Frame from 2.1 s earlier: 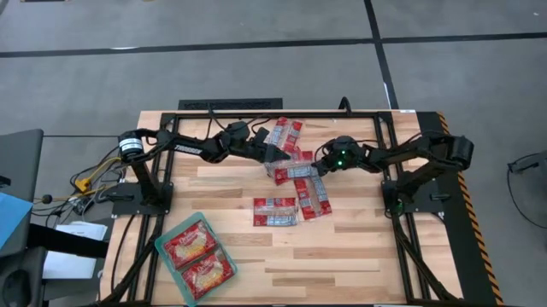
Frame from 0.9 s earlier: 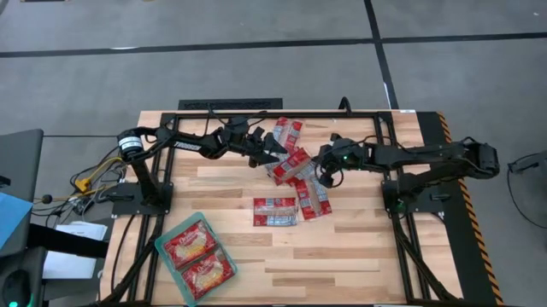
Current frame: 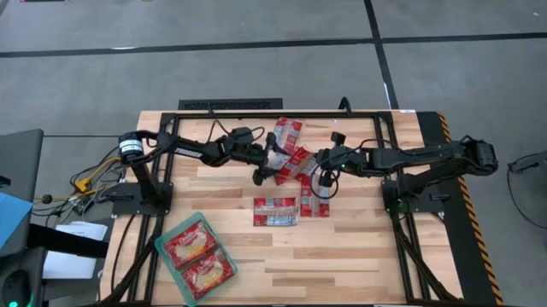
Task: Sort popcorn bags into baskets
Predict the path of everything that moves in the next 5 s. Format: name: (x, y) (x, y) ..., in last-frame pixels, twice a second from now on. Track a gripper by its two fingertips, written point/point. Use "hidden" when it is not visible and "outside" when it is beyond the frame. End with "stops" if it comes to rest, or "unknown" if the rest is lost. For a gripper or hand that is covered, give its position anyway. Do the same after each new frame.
red popcorn bag: (296, 164) (295, 165) (294, 165) (294, 165) (294, 165) (294, 165) (297, 163) (301, 165) (302, 185) (269, 219) (217, 229)
robot's left gripper: (285, 171)/(290, 155) (286, 161)/(287, 145) (289, 166)/(288, 149) (287, 167)/(287, 151) (290, 166)/(291, 150) (304, 166)/(303, 150) (303, 163)/(303, 158) (305, 160)/(306, 158) (307, 186)/(308, 185) (267, 225)/(267, 225) (213, 232)/(213, 233)
robot's right gripper: (313, 155)/(313, 155) (312, 155)/(312, 155) (312, 155)/(312, 155) (312, 155)/(312, 154) (311, 155)/(312, 154) (311, 157)/(311, 156) (310, 159)/(311, 157) (319, 149)/(320, 146) (336, 144)/(337, 141) (335, 154)/(335, 151) (332, 155)/(333, 152)

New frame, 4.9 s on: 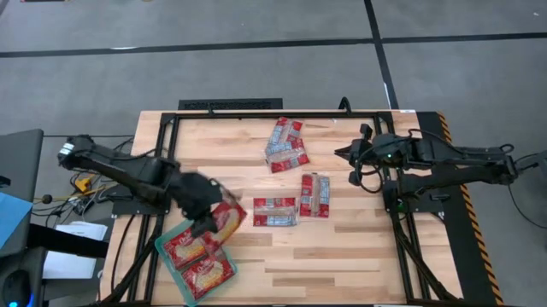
red popcorn bag: (221, 224) (199, 246) (202, 265) (205, 269) (208, 270) stops
robot's left gripper: (218, 230)/(219, 232) (194, 254)/(194, 256) (196, 273)/(195, 275) (200, 278)/(200, 280) (201, 279)/(201, 280) (204, 278)/(204, 280) (206, 277)/(205, 279) (204, 278)/(204, 280) (206, 280)/(206, 281) (206, 283)/(206, 285) (202, 269)/(203, 279)
robot's right gripper: (334, 154)/(334, 152) (325, 163)/(325, 161) (320, 169)/(320, 166) (319, 169)/(320, 166) (319, 169)/(320, 166) (319, 168)/(319, 165) stops

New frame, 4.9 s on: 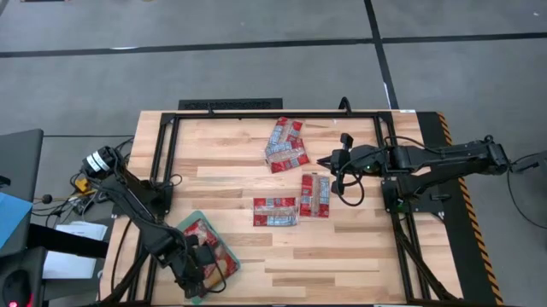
red popcorn bag: (287, 156) (287, 156) (287, 156) (287, 156) (287, 156) (285, 157) (280, 150) (282, 140) (283, 131) stops
robot's left gripper: (203, 270)/(204, 279) (195, 260)/(198, 270) (217, 210)/(223, 217) (242, 163)/(255, 169) (250, 157)/(262, 161) (250, 157)/(262, 162) (249, 156)/(261, 155) (258, 149)/(267, 138) (262, 141)/(268, 126) (263, 136)/(268, 121) (280, 136)/(283, 121)
robot's right gripper: (317, 164)/(317, 161) (317, 164)/(317, 161) (321, 154)/(322, 152) (315, 148)/(323, 137) (298, 154)/(306, 148) (294, 154)/(295, 153) (292, 143)/(292, 143) (295, 138)/(295, 138) (298, 129)/(298, 128) (294, 127)/(295, 126) (293, 136)/(293, 136)

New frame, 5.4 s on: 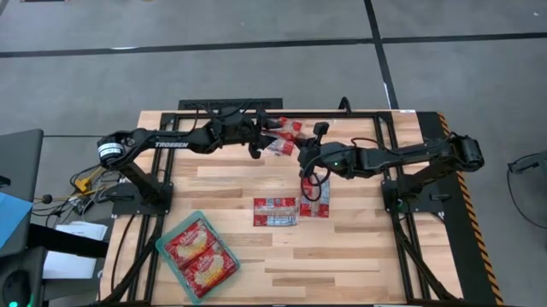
red popcorn bag: (285, 134) (285, 136) (282, 136) (260, 156) (219, 200) (201, 235) (202, 260) (206, 269) stops
robot's left gripper: (281, 134)/(282, 125) (279, 126)/(279, 126) (277, 123)/(277, 123) (267, 143)/(267, 143) (214, 194)/(214, 194) (200, 240)/(201, 241) (207, 268)/(207, 269) (213, 272)/(214, 273) (212, 267)/(215, 272) (198, 246)/(206, 254) (214, 207)/(223, 210)
robot's right gripper: (292, 141)/(292, 140) (287, 155)/(289, 147) (309, 163)/(314, 150) (329, 166)/(334, 155) (326, 168)/(330, 157) (320, 170)/(324, 160) (318, 172)/(322, 162) (318, 175)/(321, 164) (318, 175)/(321, 165) (317, 176)/(320, 165) (320, 186)/(327, 179)

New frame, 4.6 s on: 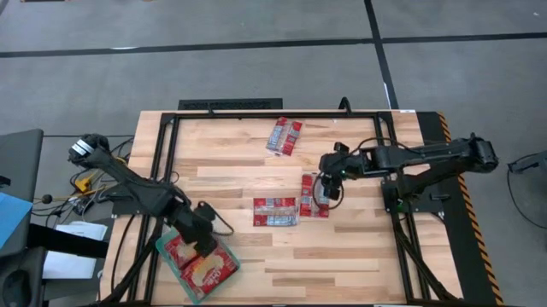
red popcorn bag: (315, 196) (315, 196) (315, 196) (318, 194) (313, 195) (310, 194) (302, 182) (297, 172) stops
red popcorn bag: (275, 211) (275, 211) (275, 211) (275, 211) (273, 212) (268, 211) (266, 210) stops
robot's left gripper: (201, 241)/(208, 249) (215, 202)/(224, 205) (218, 194)/(227, 198) (219, 189)/(228, 193) (219, 186)/(229, 189) (219, 181)/(229, 184) (228, 167)/(237, 166) (256, 161)/(265, 160) (276, 171)/(284, 163) (289, 167)/(293, 154) (288, 170)/(290, 157)
robot's right gripper: (317, 178)/(320, 167) (319, 189)/(328, 183) (317, 192)/(329, 185) (320, 185)/(327, 173) (322, 189)/(324, 177) (322, 182)/(322, 181) (310, 168)/(310, 168) (303, 163)/(304, 163) (303, 164)/(303, 164) (303, 164)/(303, 164) (299, 159)/(299, 158)

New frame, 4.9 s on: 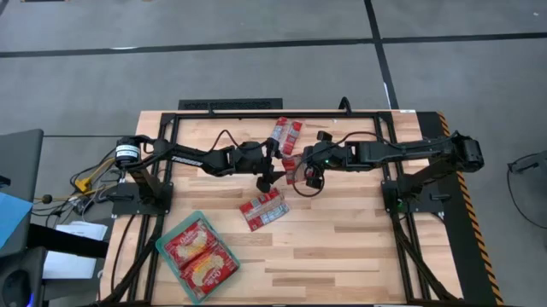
red popcorn bag: (297, 169) (296, 165) (295, 159) (294, 152) (293, 150) (292, 148) (294, 146) (292, 147) (292, 147) (294, 148) (295, 161)
robot's left gripper: (287, 171)/(290, 159) (291, 170)/(293, 157) (293, 166)/(294, 153) (296, 163)/(294, 149) (295, 158)/(293, 145) (292, 151)/(291, 138) (292, 152)/(291, 138) (293, 151)/(292, 137) (293, 147)/(293, 136) (292, 144)/(292, 143) (294, 154)/(295, 152)
robot's right gripper: (300, 160)/(301, 159) (298, 155)/(298, 154) (294, 149)/(294, 148) (291, 141)/(291, 140) (291, 141)/(292, 140) (291, 143)/(292, 141) (288, 150)/(289, 149) (288, 158)/(288, 157) (288, 160)/(289, 159) (289, 164)/(290, 160) (316, 179)/(317, 169)

